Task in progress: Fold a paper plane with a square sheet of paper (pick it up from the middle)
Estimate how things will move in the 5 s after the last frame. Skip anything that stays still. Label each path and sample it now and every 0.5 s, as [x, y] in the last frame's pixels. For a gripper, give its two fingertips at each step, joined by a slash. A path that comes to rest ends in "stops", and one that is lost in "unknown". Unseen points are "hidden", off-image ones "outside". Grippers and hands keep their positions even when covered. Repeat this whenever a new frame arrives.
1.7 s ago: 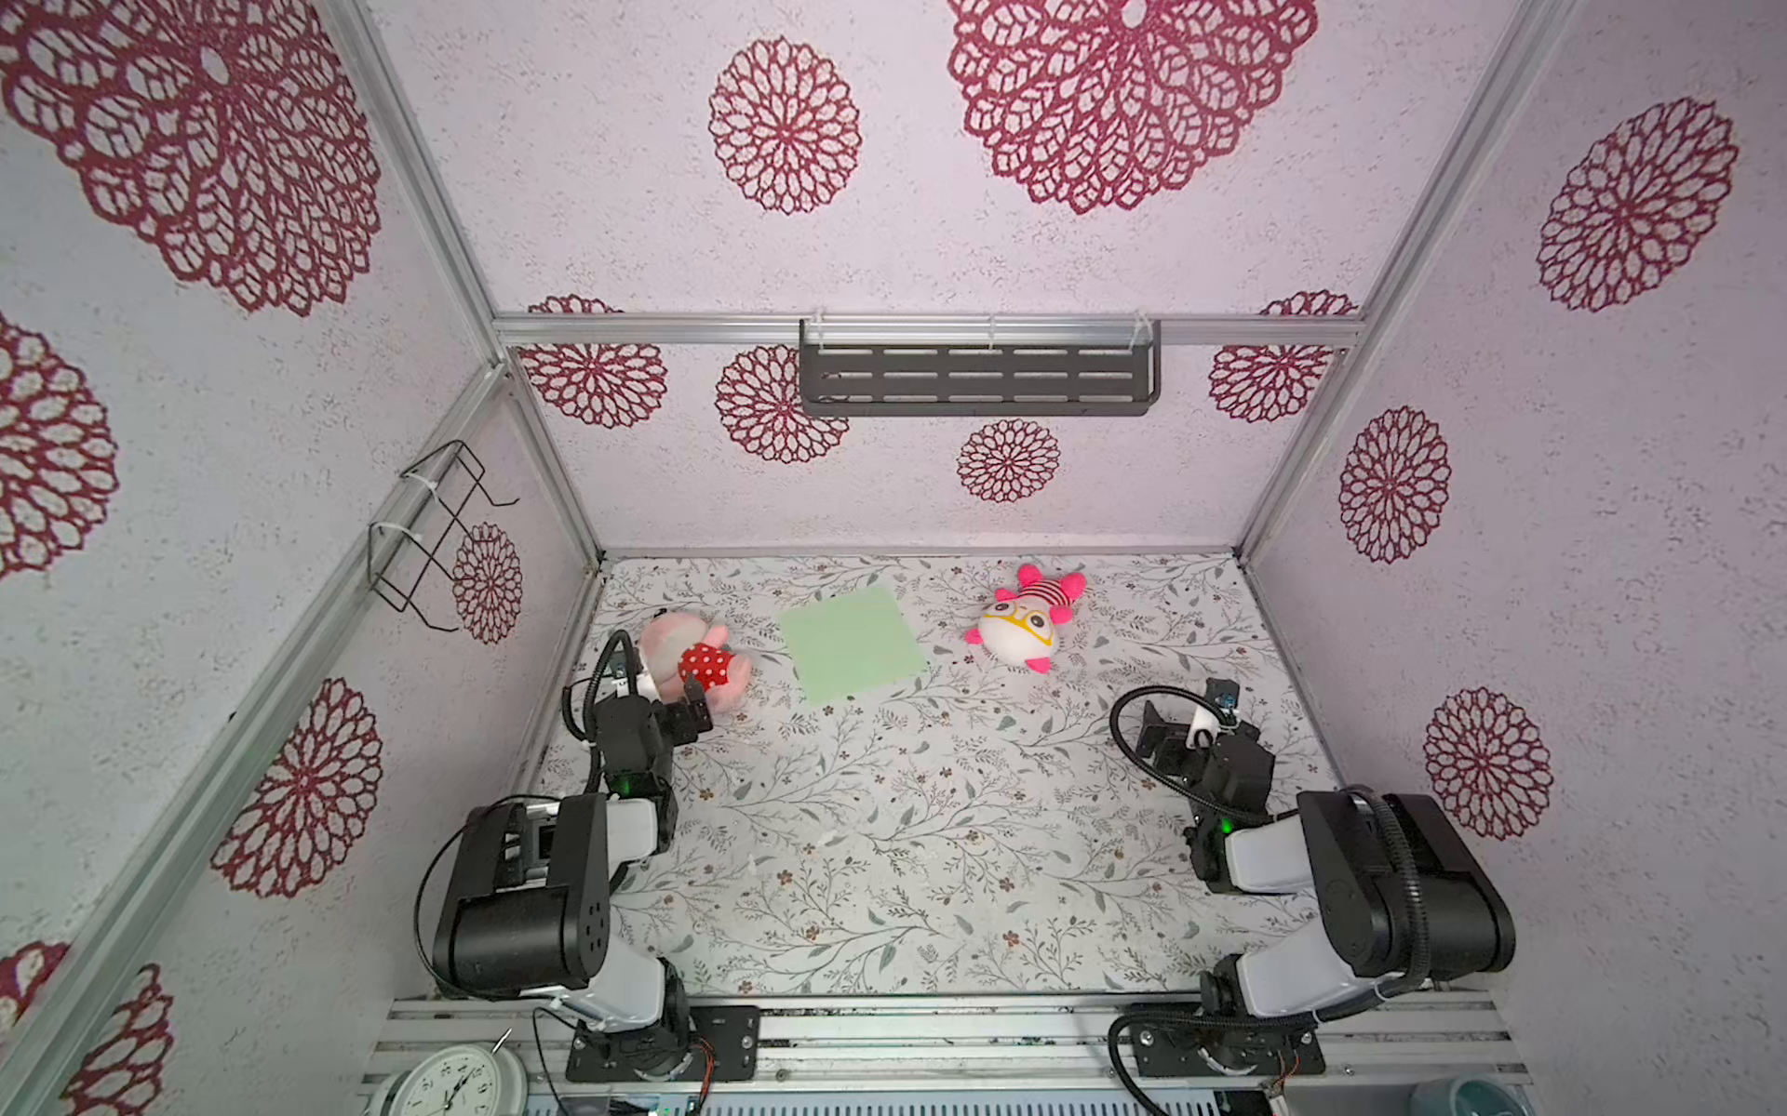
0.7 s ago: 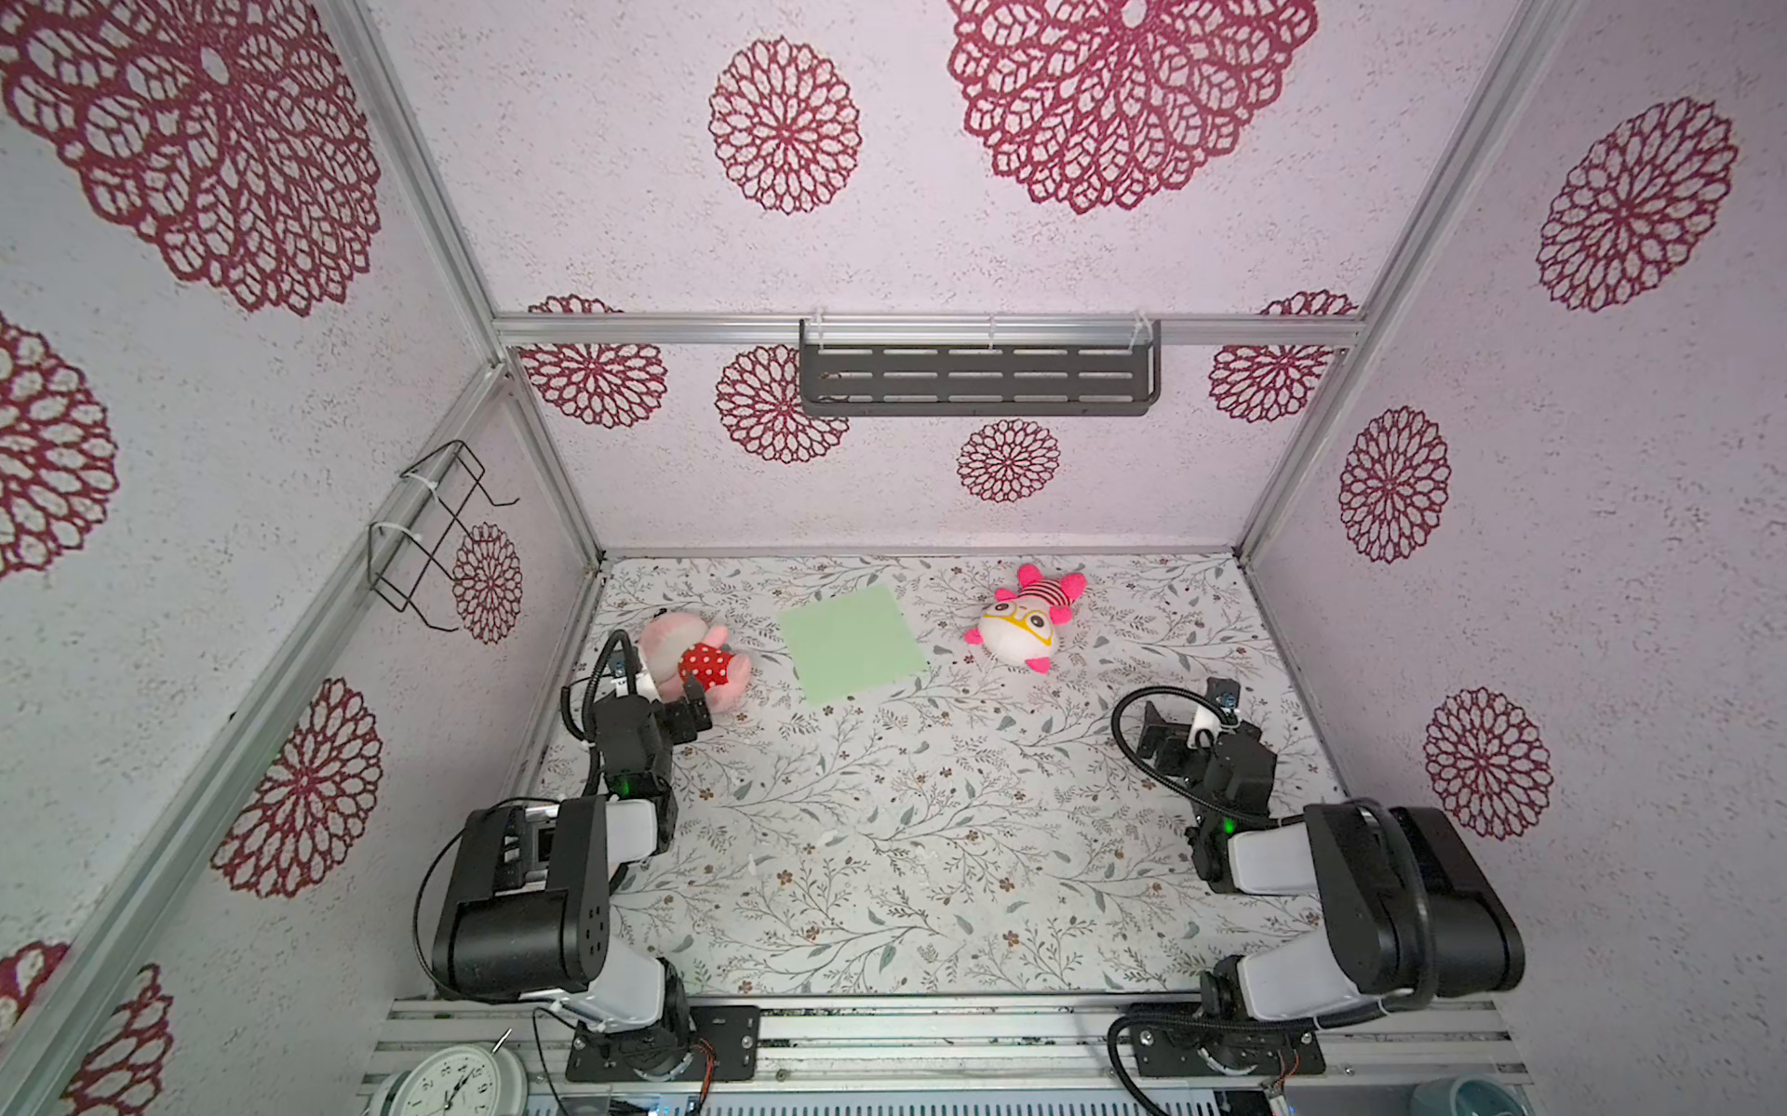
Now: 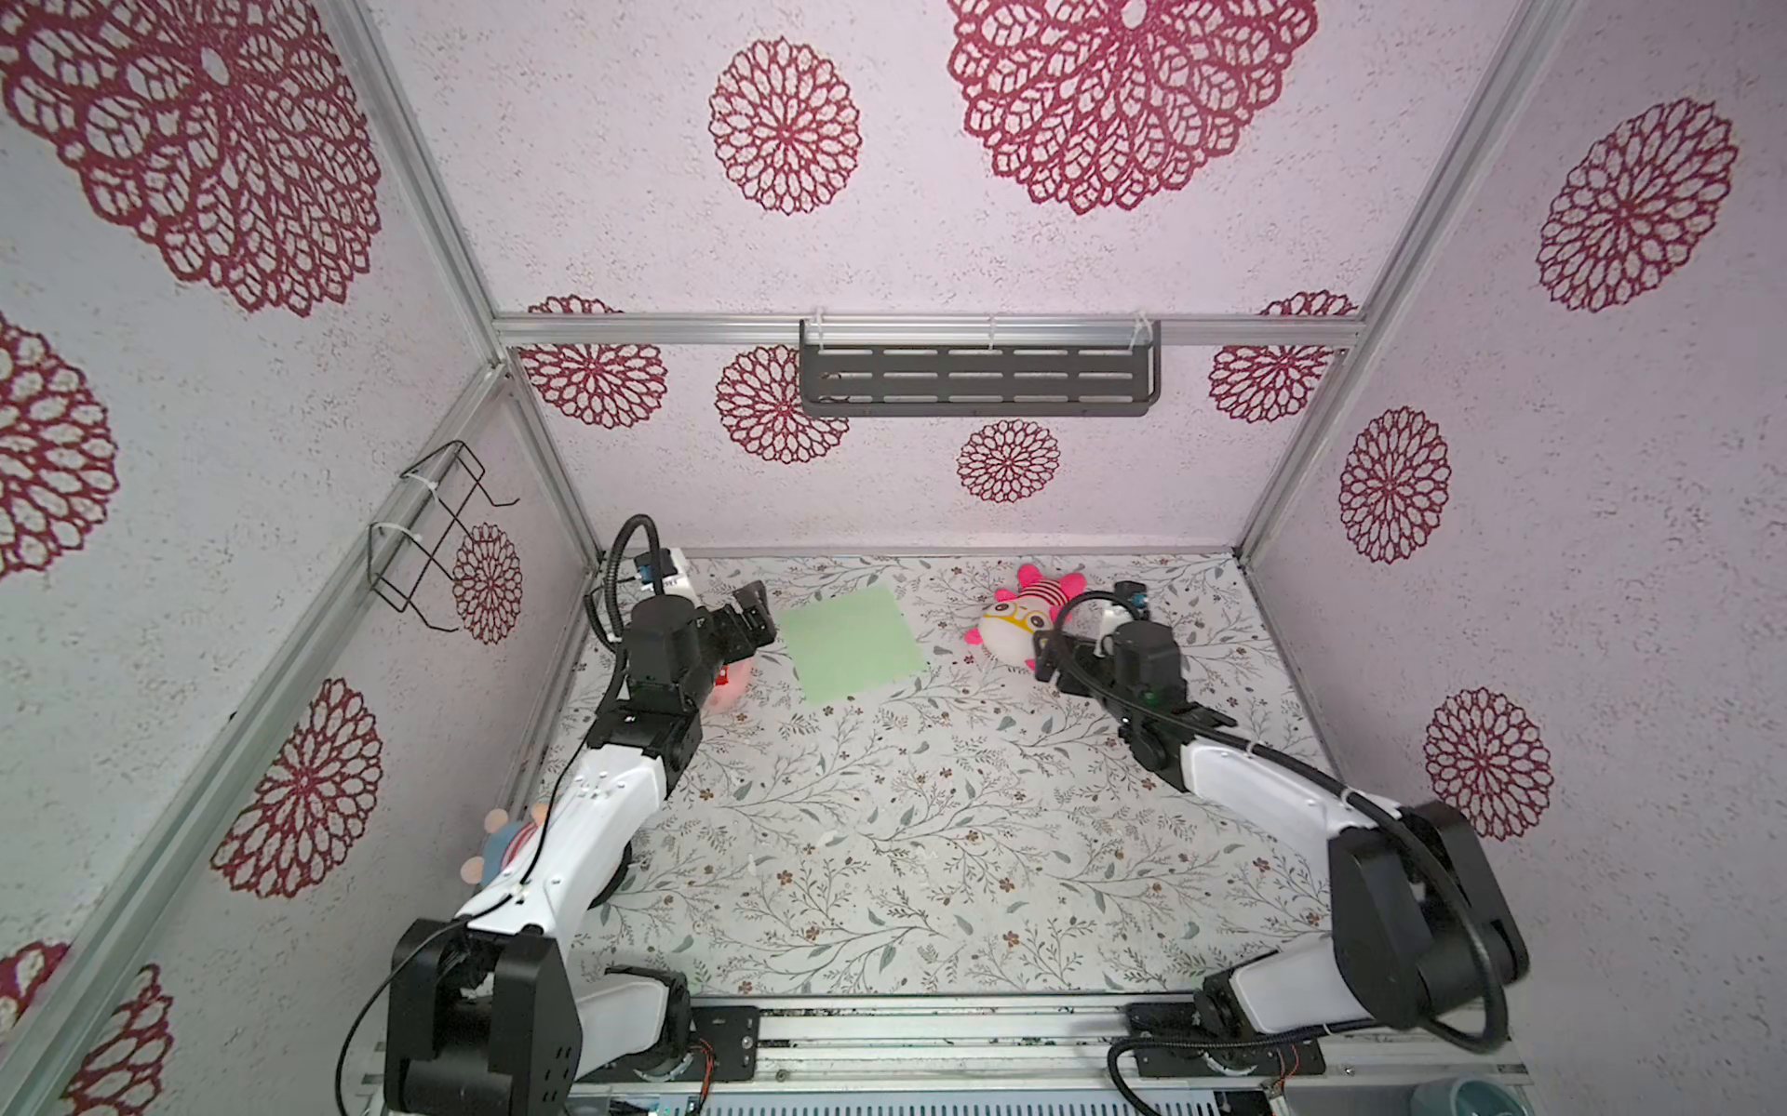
light green paper sheet: [849, 642] [849, 642] [859, 650] [909, 697] [952, 740] [952, 745] [952, 742] [944, 730] [941, 728] [948, 717] [957, 707]
robot's left gripper: [691, 607]/[755, 584] [722, 650]/[778, 621] [722, 652]/[778, 622] [769, 680]/[824, 652] [864, 730]/[918, 709] [922, 724]/[971, 713] [923, 733]/[973, 722] [924, 733]/[972, 716] [934, 734]/[963, 720] [938, 730]/[951, 723] [947, 718]/[959, 711]
robot's right gripper: [1040, 635]/[1098, 646] [872, 659]/[915, 661] [861, 658]/[902, 661] [928, 760]/[969, 763] [972, 754]/[1011, 766] [995, 755]/[1017, 768] [995, 754]/[1014, 764] [978, 745]/[995, 754] [955, 741]/[971, 748] [987, 722]/[1008, 735] [969, 709]/[983, 726]

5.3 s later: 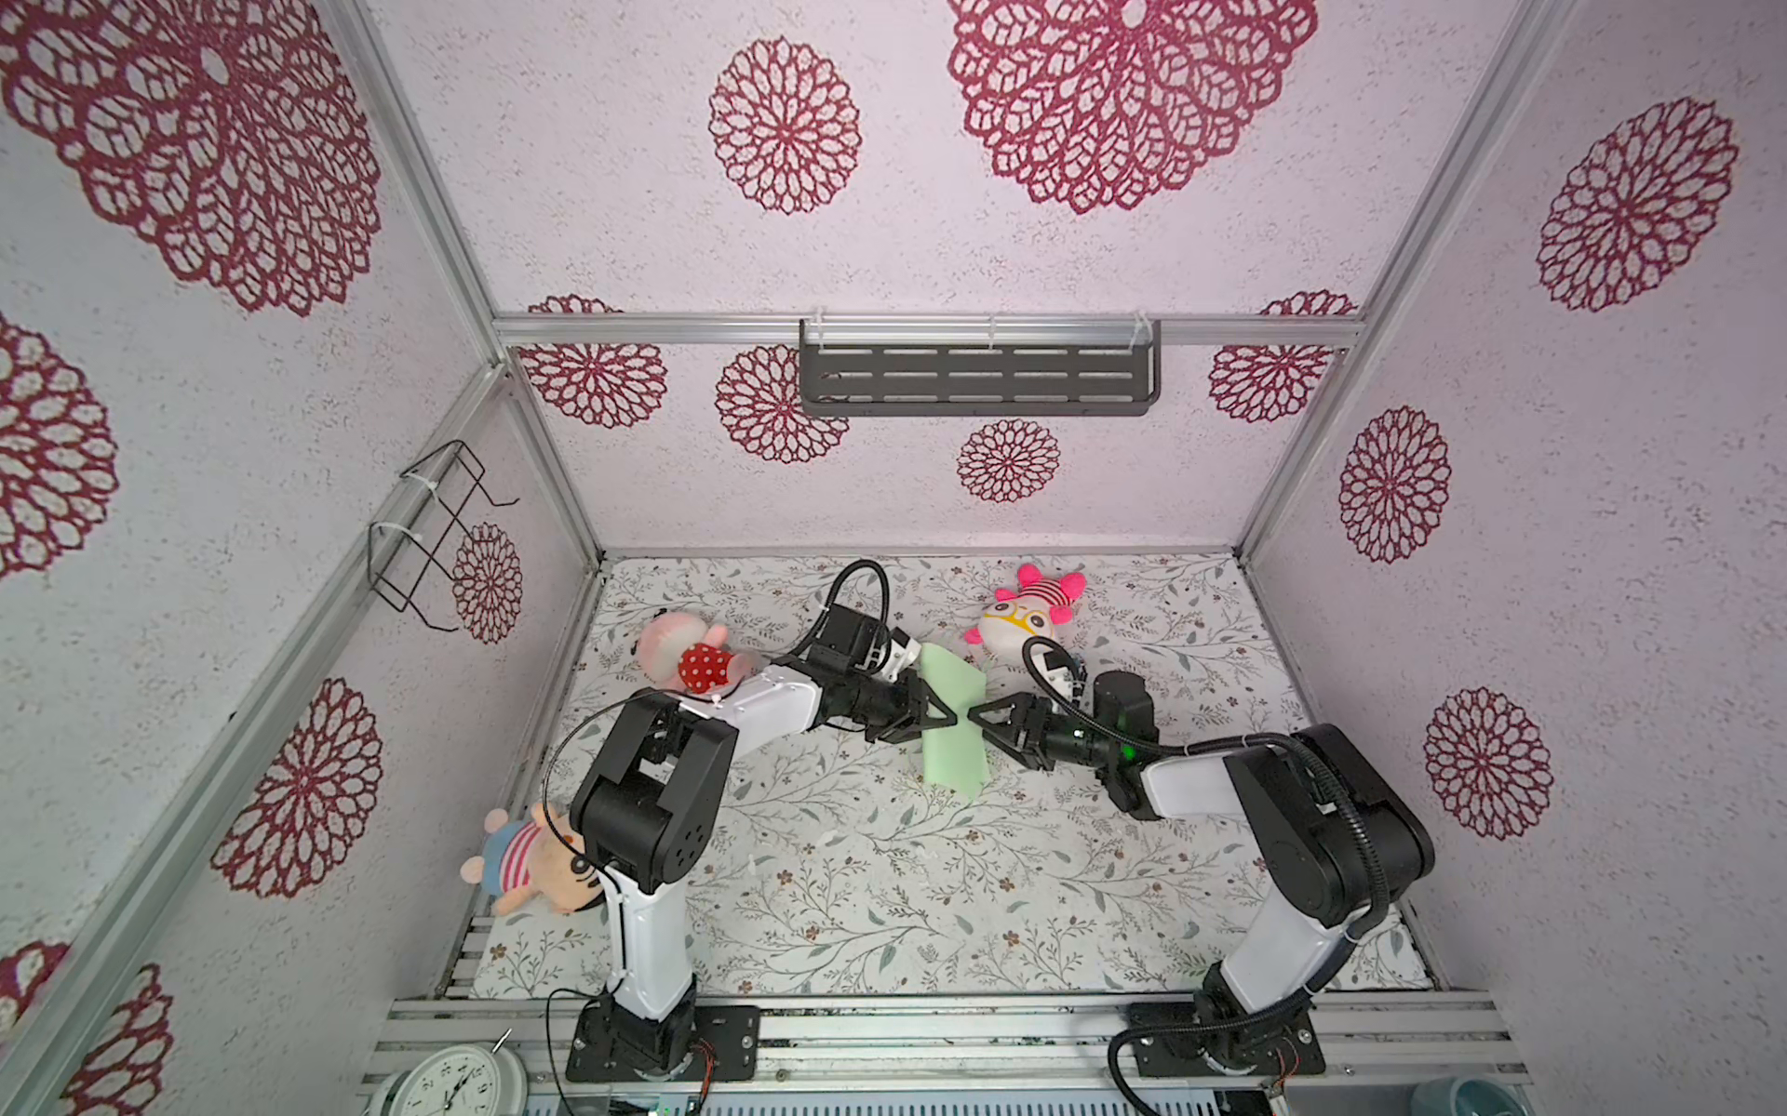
light green paper sheet: [955, 717] [952, 723] [949, 728] [947, 734] [938, 737] [920, 745] [906, 748] [895, 748] stops
robot's left gripper: [944, 726]/[956, 719] [942, 730]/[954, 723] [941, 738]/[953, 731] [940, 738]/[952, 731] [916, 754]/[943, 739] [878, 743]/[916, 724] [851, 752]/[893, 734] [846, 749]/[878, 736] stops
robot's right gripper: [970, 713]/[982, 730] [971, 719]/[983, 736] [963, 727]/[973, 742] [965, 733]/[968, 738] [962, 735]/[963, 736] [948, 741]/[949, 742] [924, 740]/[925, 740] [907, 737]/[907, 738] [907, 741]/[909, 742] [927, 717]/[950, 727] [960, 713]/[986, 723]

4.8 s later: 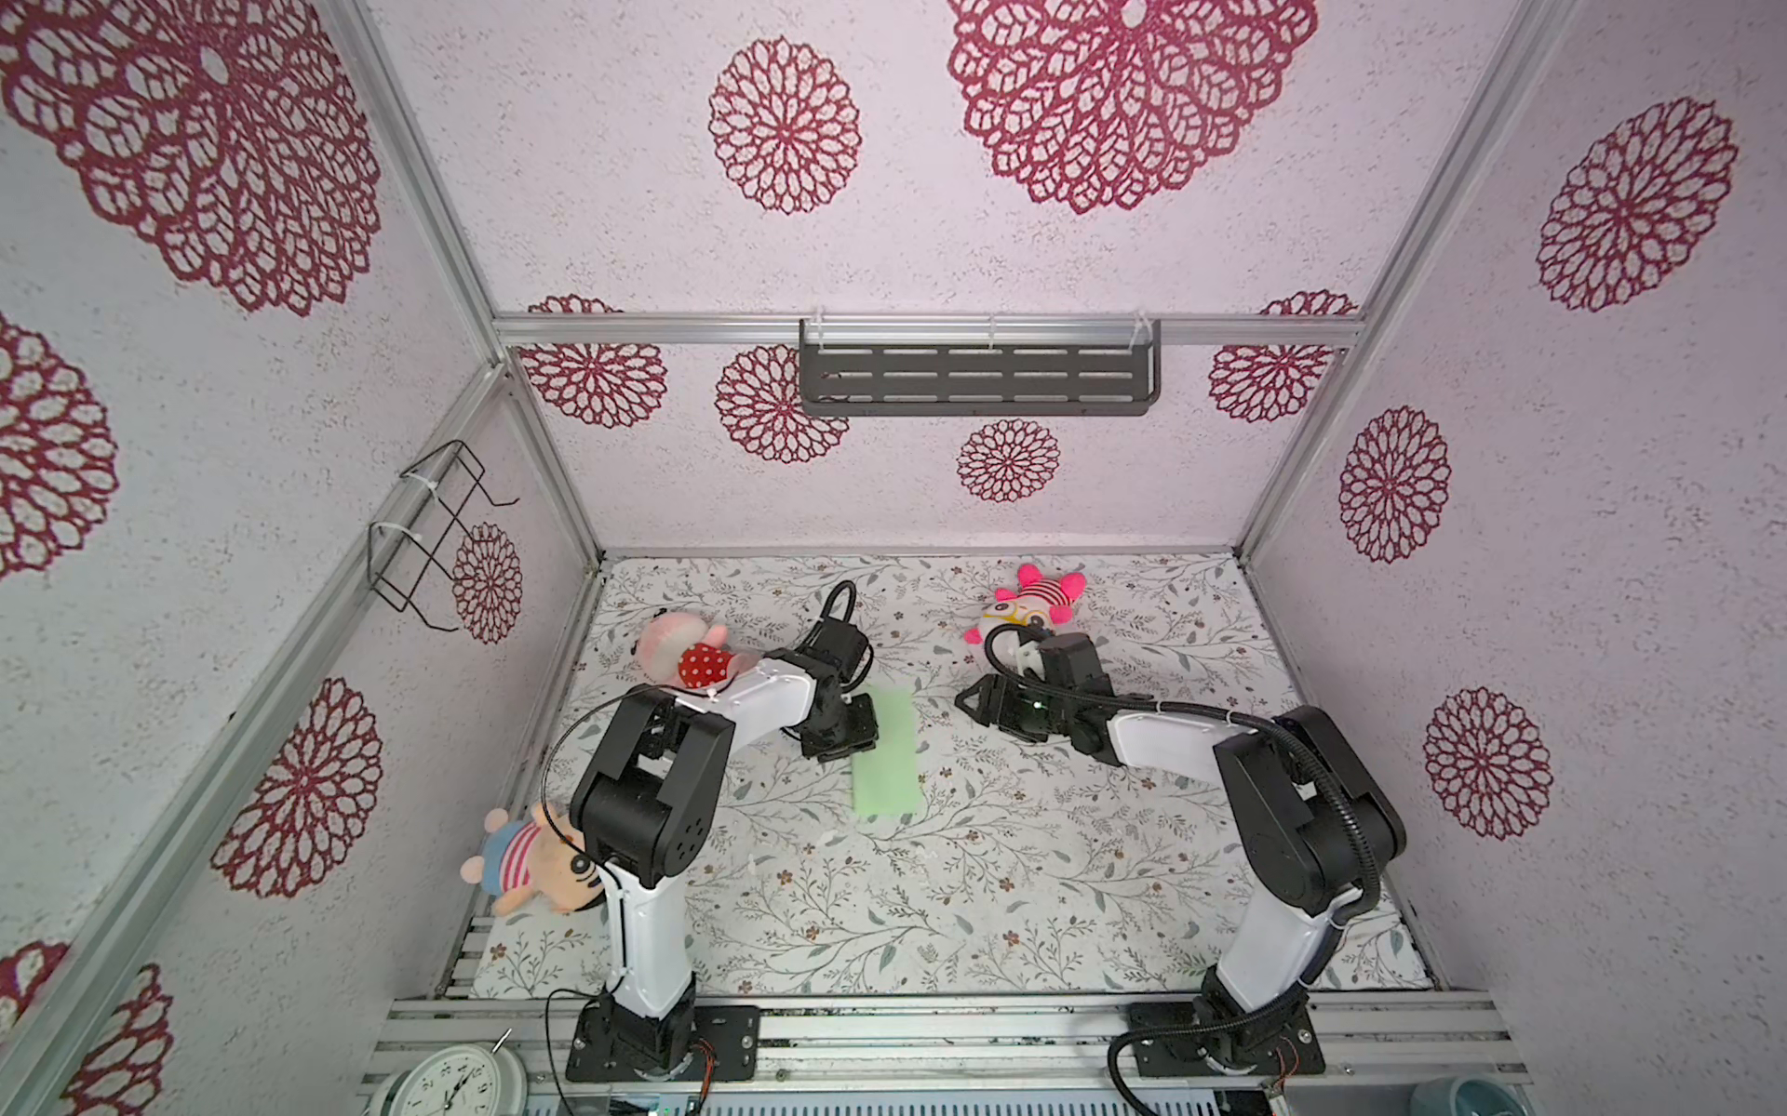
robot's left gripper: [849, 753]/[872, 747] [854, 754]/[873, 751] [856, 754]/[874, 751] [855, 754]/[875, 752] [855, 756]/[875, 755] [854, 757]/[874, 755] [854, 758]/[874, 756] [854, 758]/[874, 756] [850, 752]/[873, 749] [866, 708]/[876, 704] [866, 754]/[867, 753]
robot's right gripper: [956, 701]/[984, 713] [954, 709]/[978, 718] [943, 714]/[964, 723] [935, 718]/[955, 727] [931, 722]/[951, 730] [923, 720]/[942, 727] [908, 730]/[919, 735] [900, 744]/[907, 747] stops

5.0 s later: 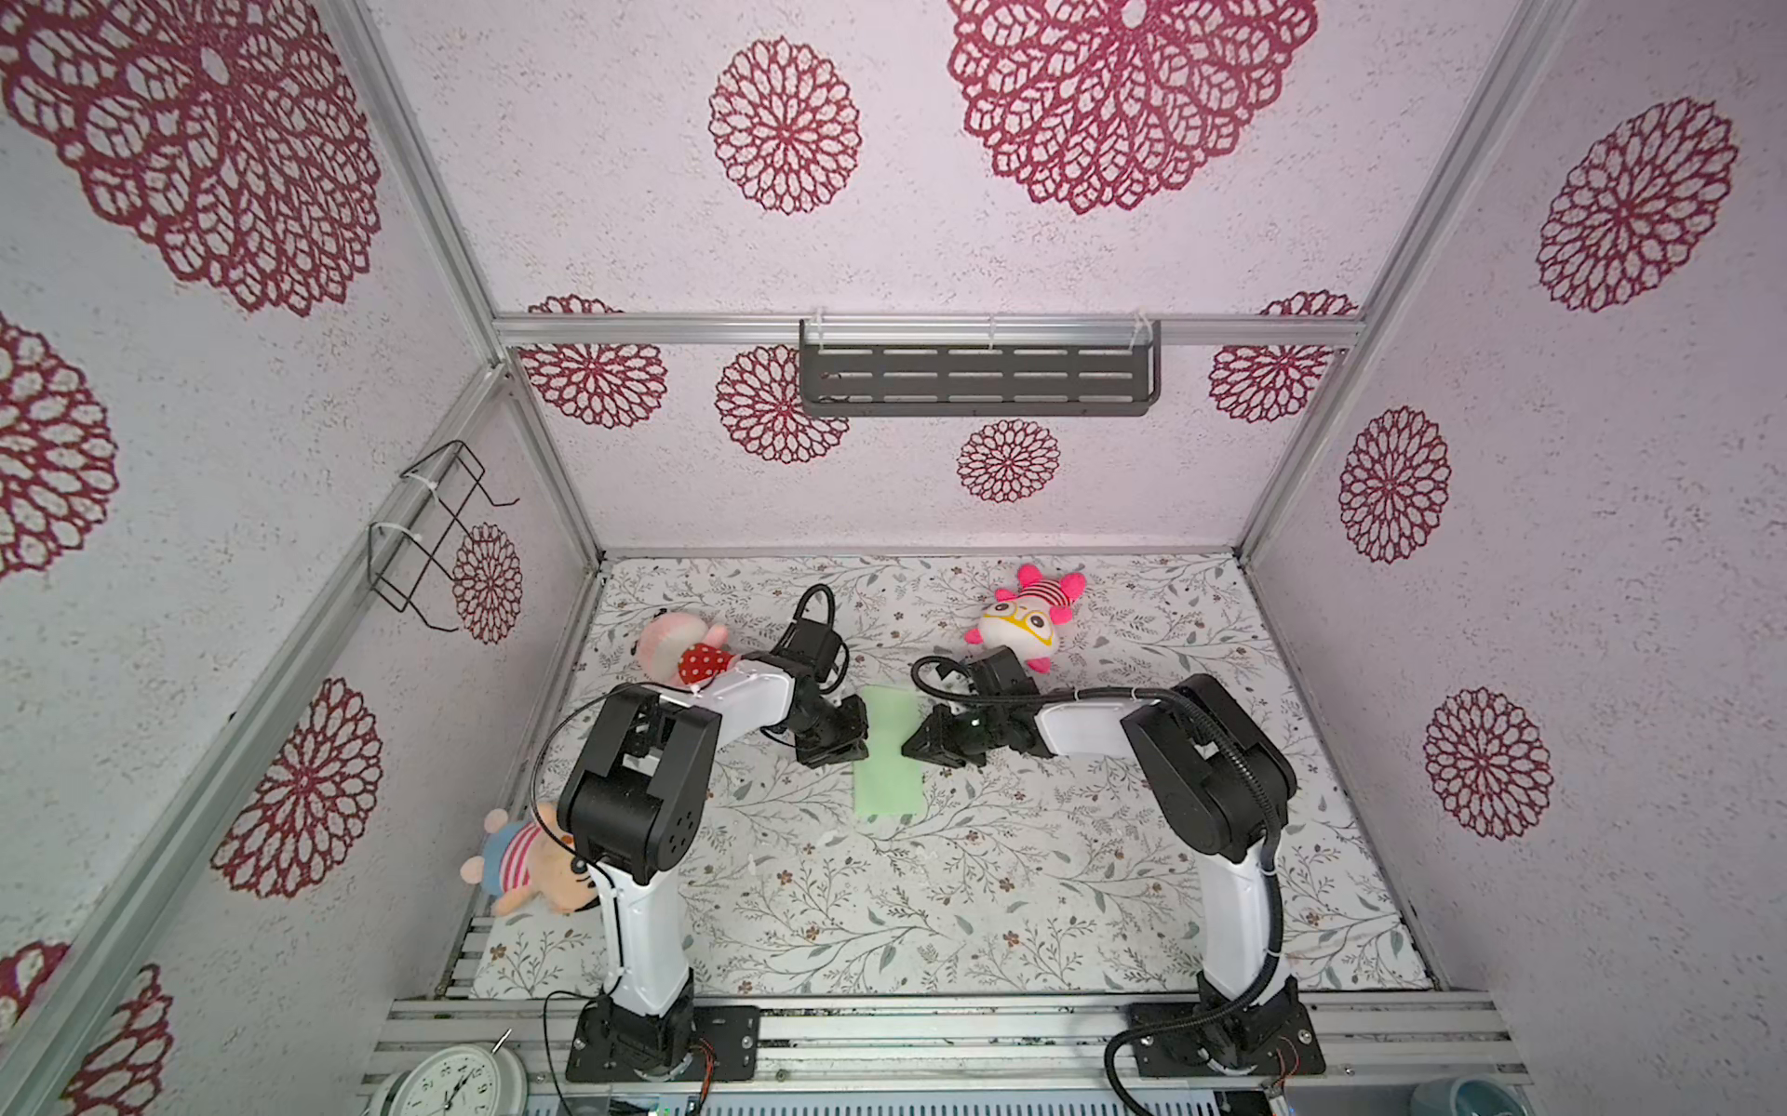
robot's left gripper: [866, 754]/[867, 753] [837, 754]/[838, 754] [866, 766]/[866, 766] [841, 788]/[842, 788] [864, 785]/[865, 785] [843, 808]/[843, 808] [868, 785]/[869, 785] [843, 810]/[844, 809] [870, 728]/[871, 728] [859, 737]/[860, 737] [842, 735]/[843, 735]

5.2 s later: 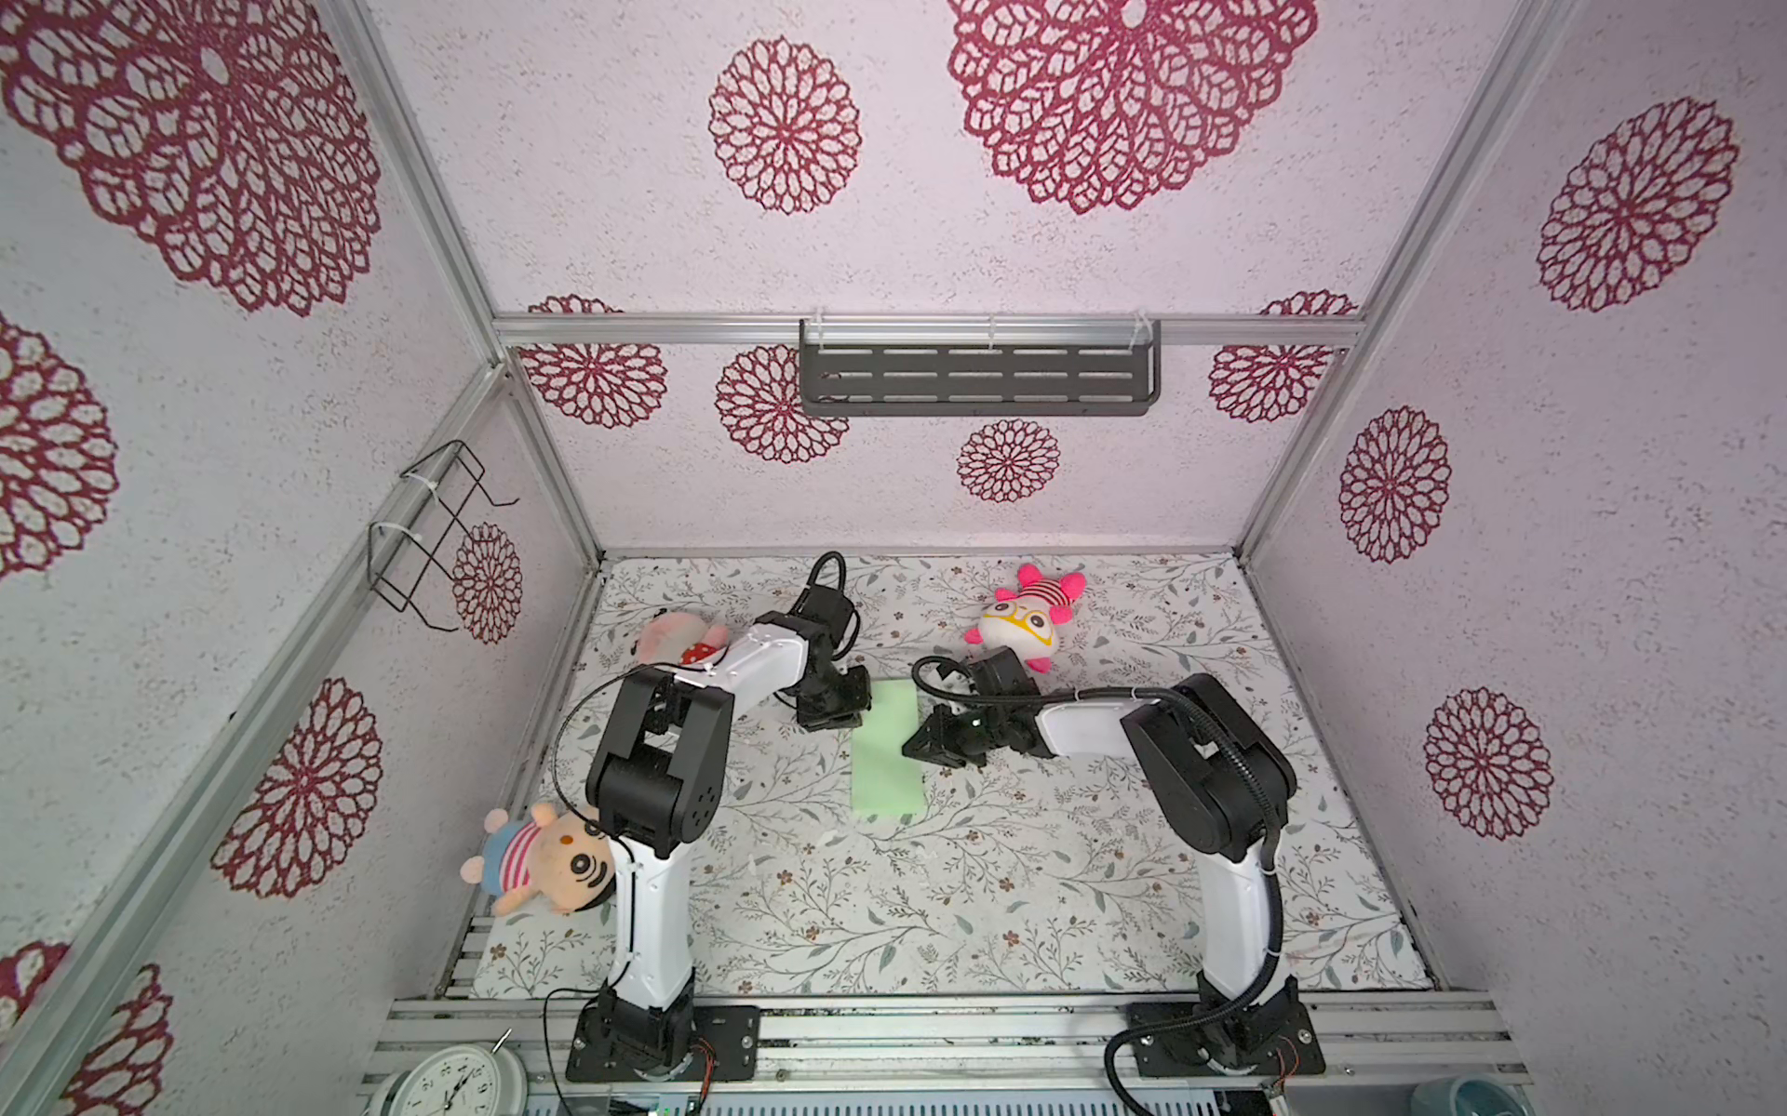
light green paper sheet: [888, 748] [888, 751] [888, 751] [888, 751] [888, 751] [888, 751] [890, 748] [897, 748] [914, 744] stops
robot's left gripper: [859, 723]/[860, 723] [859, 720]/[860, 720] [857, 712]/[858, 712] [863, 703]/[863, 703] [853, 695]/[854, 694] [831, 717]/[842, 715] [833, 774]/[862, 757] [862, 786]/[893, 769] [928, 788]/[954, 777] [880, 732]/[895, 725] [886, 735]/[890, 732]
robot's right gripper: [906, 756]/[911, 758] [906, 756]/[911, 758] [906, 756]/[911, 758] [906, 756]/[911, 758] [906, 756]/[911, 758] [903, 751]/[911, 754] [901, 725]/[918, 731] [937, 706]/[956, 712] [978, 721]/[997, 727] [932, 733]/[941, 737] [901, 741]/[905, 744]

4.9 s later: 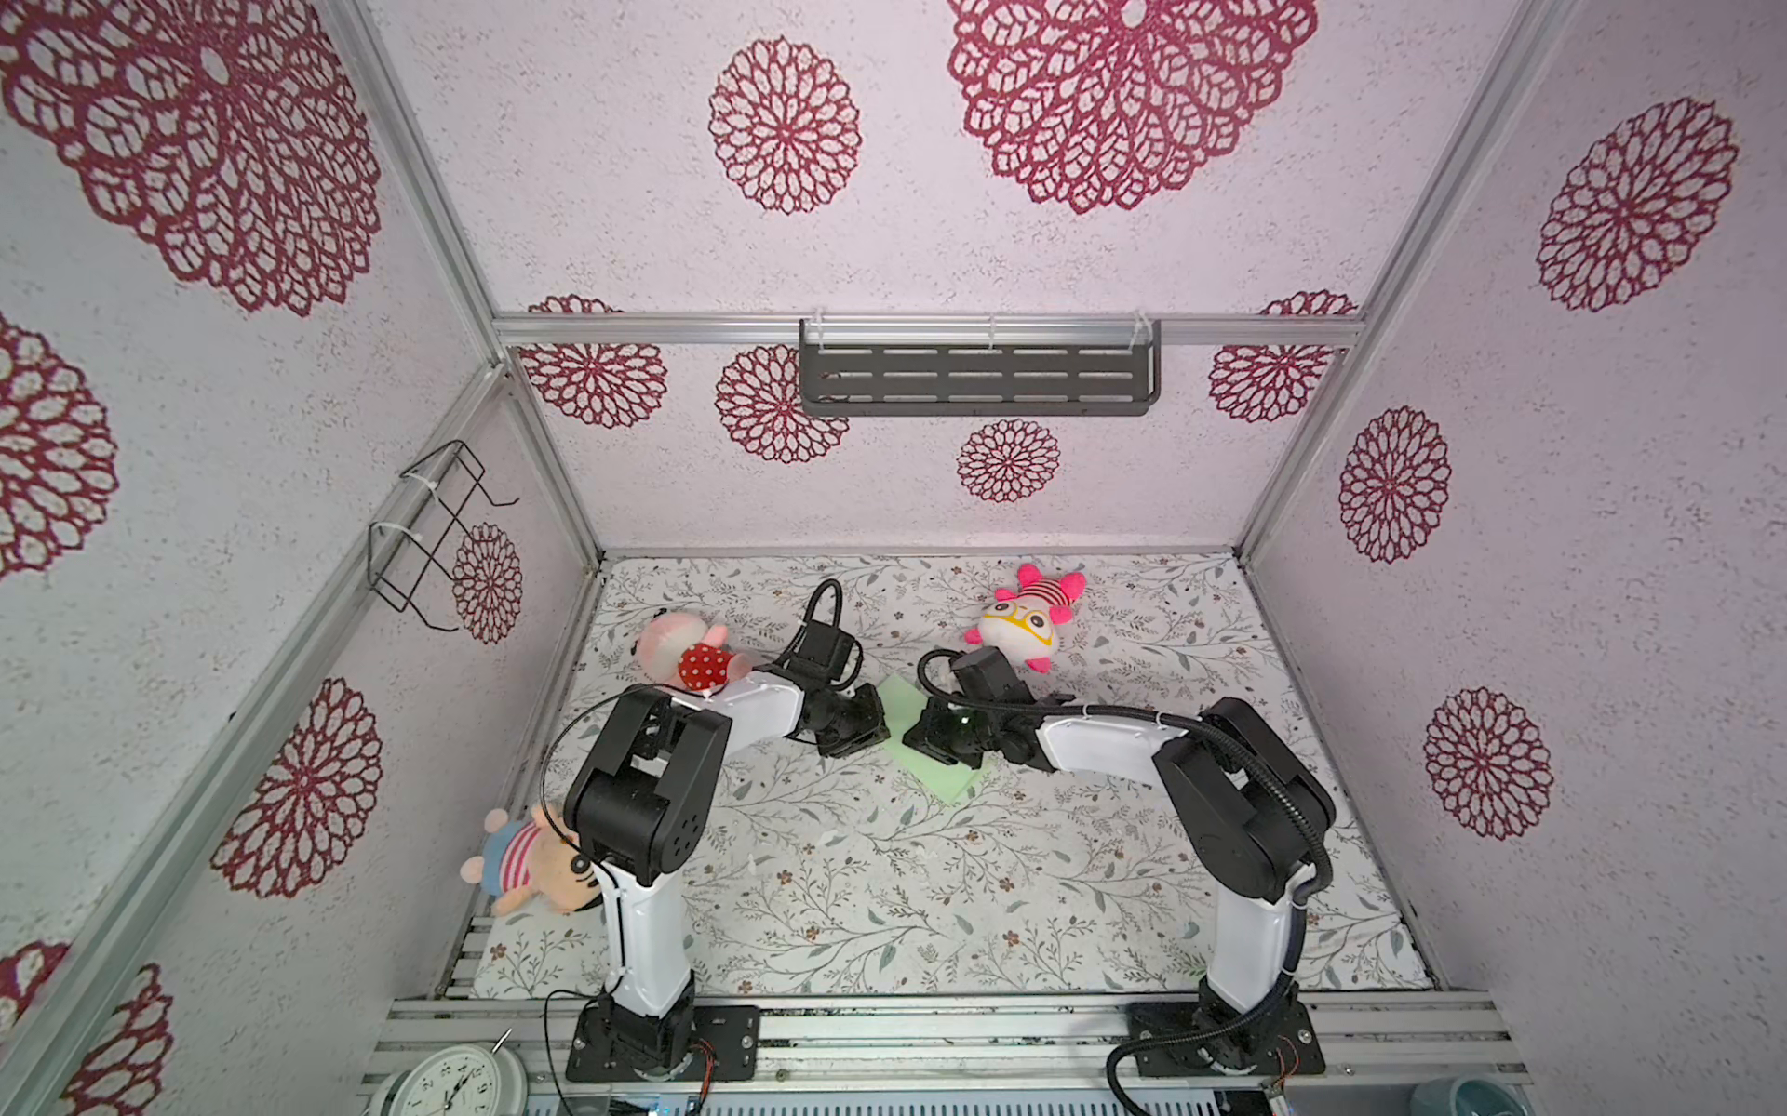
robot's left gripper: [884, 736]/[889, 733] [887, 738]/[892, 735] [886, 737]/[890, 735] [885, 737]/[889, 735] [885, 737]/[889, 735] [885, 738]/[889, 736] [874, 735]/[879, 733] [855, 720]/[859, 718] [836, 696]/[842, 695] [828, 711]/[853, 696] [844, 727]/[870, 709]
robot's right gripper: [904, 739]/[908, 741] [903, 755]/[907, 757] [907, 765]/[911, 767] [926, 790]/[930, 792] [944, 801]/[951, 804] [921, 778]/[928, 780] [925, 781]/[932, 783] [925, 781]/[932, 783] [924, 780]/[931, 783] [939, 728]/[963, 736] [951, 736]/[976, 741]

